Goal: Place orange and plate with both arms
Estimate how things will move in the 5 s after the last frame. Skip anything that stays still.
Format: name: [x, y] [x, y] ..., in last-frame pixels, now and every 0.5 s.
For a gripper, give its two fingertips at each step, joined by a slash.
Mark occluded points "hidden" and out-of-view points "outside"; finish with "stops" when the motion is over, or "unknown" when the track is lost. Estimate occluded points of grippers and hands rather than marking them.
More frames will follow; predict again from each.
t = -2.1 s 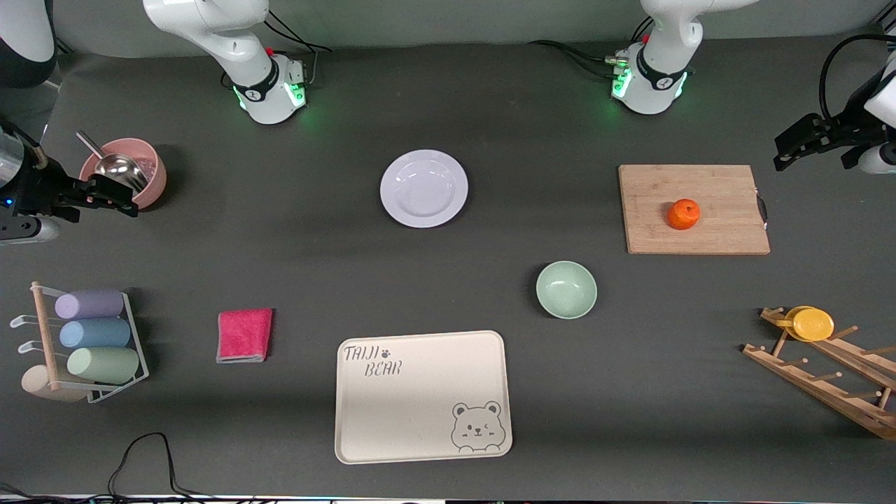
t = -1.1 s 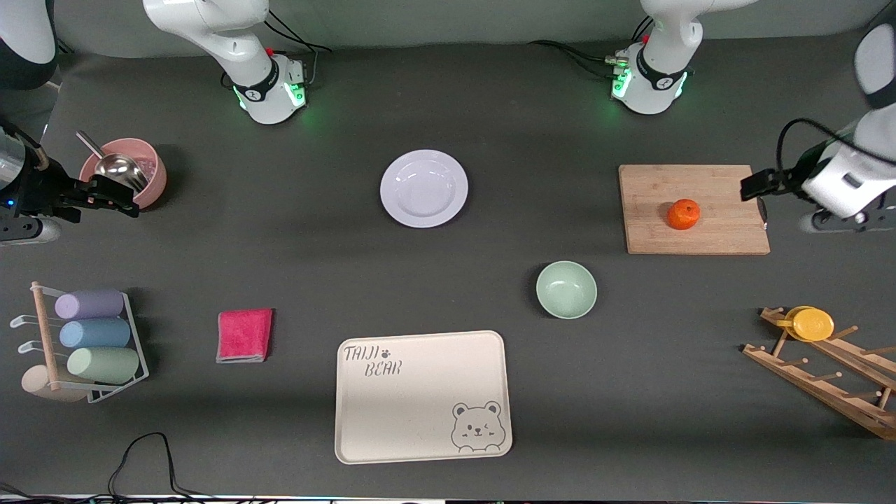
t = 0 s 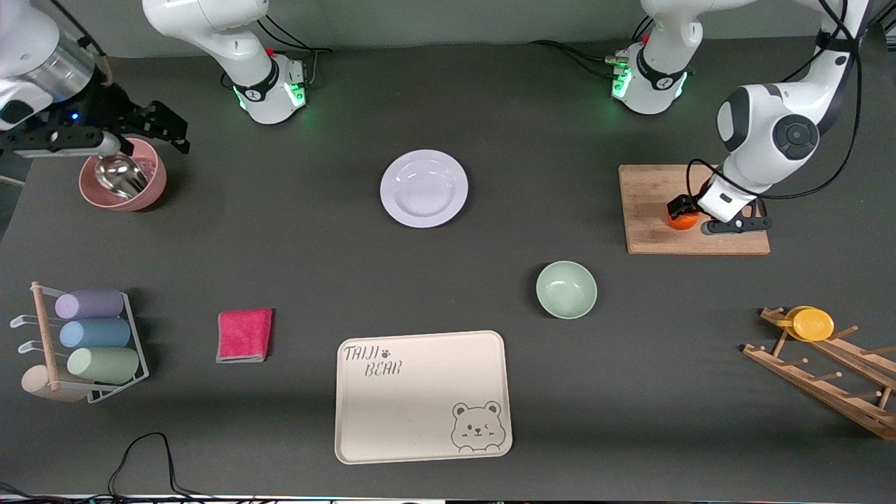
orange: [683, 214] [683, 214] [679, 210] [663, 195] [647, 180] [586, 158] [497, 146] [449, 154] [431, 172] hidden hidden
robot's left gripper: [674, 217]/[711, 214] [664, 219]/[700, 217] [665, 220]/[690, 218] [674, 216]/[701, 215] [667, 189]/[699, 190] [556, 154]/[590, 152] [469, 149]/[500, 142] [432, 160]/[459, 150] [417, 182]/[441, 173] [415, 192]/[439, 184] [411, 193]/[435, 185]
robot's right gripper: [135, 152]/[186, 150] [167, 127]/[214, 127] [191, 122]/[231, 114] [232, 139]/[254, 120] [275, 159]/[284, 139] [302, 177]/[305, 158] [316, 195]/[318, 177] [326, 197]/[328, 181] [328, 196]/[330, 182] stops

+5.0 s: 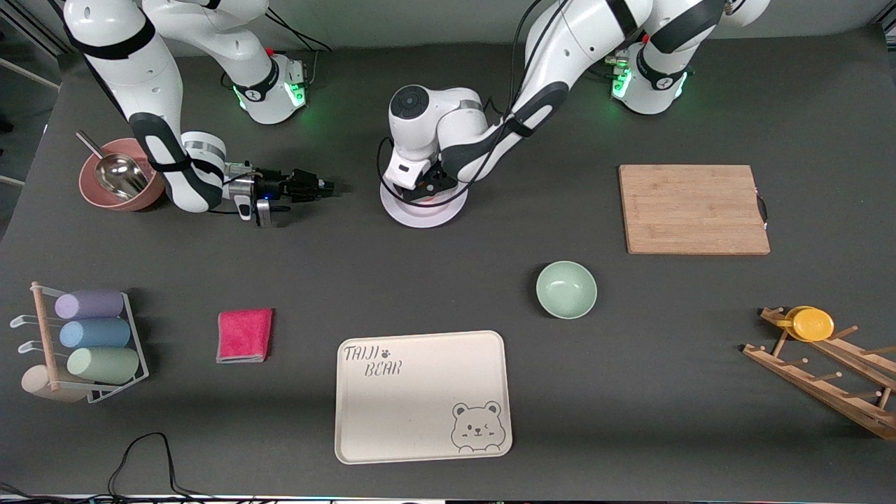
orange: hidden [423, 189] [423, 189] [423, 189] [423, 189] [423, 189] [424, 189] [427, 193] [430, 197] [431, 222] [431, 294]
pale lavender plate: [424, 188] [424, 188] [424, 188] [424, 188] [424, 188] [424, 188] [425, 188] [428, 190] [432, 194] [432, 219] [432, 290]
robot's left gripper: [411, 193]/[435, 186] [412, 193]/[436, 185] [403, 198]/[436, 188] [435, 227]/[474, 220] [521, 237]/[570, 230] [656, 220]/[714, 214] [785, 216]/[848, 212] [796, 205]/[861, 201] [804, 201]/[869, 196] [811, 199]/[877, 193] [814, 197]/[881, 192]
robot's right gripper: [332, 191]/[334, 186] [332, 192]/[334, 187] [333, 193]/[334, 186] [341, 195]/[343, 188] [369, 194]/[370, 187] [387, 195]/[390, 189] [394, 194]/[395, 191] [395, 197]/[395, 196] [395, 193]/[395, 192] [396, 222]/[396, 221] [384, 310]/[384, 310]

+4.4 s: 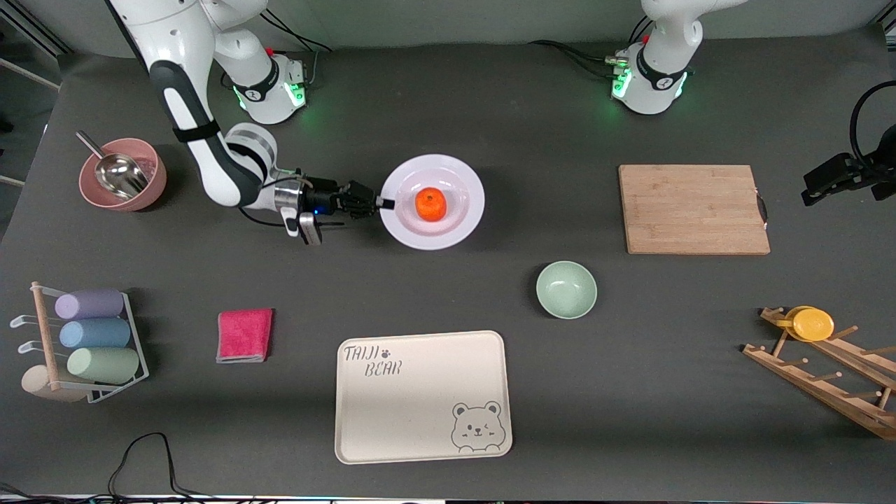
orange: [431, 204] [431, 276] [431, 348] [429, 374] stops
pale lavender plate: [433, 202] [432, 273] [431, 344] [430, 371] [427, 373] stops
robot's right gripper: [395, 207]/[395, 206] [387, 289]/[387, 288] [390, 357]/[390, 356] [389, 377]/[389, 376] [388, 376]/[389, 376] [389, 376]/[389, 375] [388, 376]/[388, 376] [385, 377]/[388, 374] [373, 377]/[380, 375] [305, 374]/[325, 362] [188, 326]/[224, 309]

